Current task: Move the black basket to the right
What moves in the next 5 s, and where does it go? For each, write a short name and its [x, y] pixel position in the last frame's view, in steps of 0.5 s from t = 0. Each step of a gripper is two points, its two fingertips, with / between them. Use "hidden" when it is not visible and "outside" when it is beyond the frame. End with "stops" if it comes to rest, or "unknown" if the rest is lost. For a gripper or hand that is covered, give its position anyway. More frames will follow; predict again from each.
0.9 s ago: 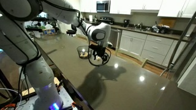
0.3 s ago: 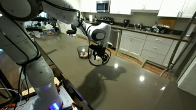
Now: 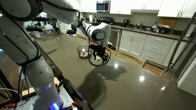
gripper: [102, 64]/[95, 60] [102, 63]/[95, 60] [101, 56]/[93, 54] [98, 49]/[91, 47] [96, 47]/[89, 46] [95, 51]/[89, 50] [93, 52]/[90, 52] [91, 53]/[90, 53] [89, 52]/[89, 52] [91, 50]/[91, 50] [97, 50]/[96, 49]

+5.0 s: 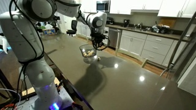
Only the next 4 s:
black wire basket: [88, 51] [93, 52] [97, 53] [100, 55] [102, 57] [104, 60] [104, 61] stops
gripper: [97, 50]/[96, 49] [102, 50]/[101, 50] [106, 52]/[106, 52] [110, 57]/[109, 57] [112, 61]/[111, 61] [111, 63]/[111, 63] [111, 65]/[110, 64] [112, 63]/[109, 59] [114, 57]/[107, 53]

